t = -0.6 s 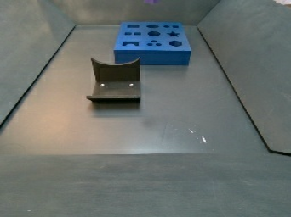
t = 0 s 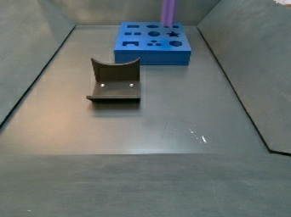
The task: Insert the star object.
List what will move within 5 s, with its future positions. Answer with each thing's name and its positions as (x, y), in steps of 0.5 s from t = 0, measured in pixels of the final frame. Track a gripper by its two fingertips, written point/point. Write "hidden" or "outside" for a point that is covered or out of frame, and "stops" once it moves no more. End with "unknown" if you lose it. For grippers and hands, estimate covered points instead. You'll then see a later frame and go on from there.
purple star-shaped peg: (169, 10) (172, 13) (175, 15) (175, 15) (176, 16) (175, 15) (175, 16) (176, 16) (175, 16) (175, 17) (175, 21)
robot gripper: outside outside outside outside outside outside outside outside outside (169, 6)/(181, 4) (168, 16)/(181, 14)

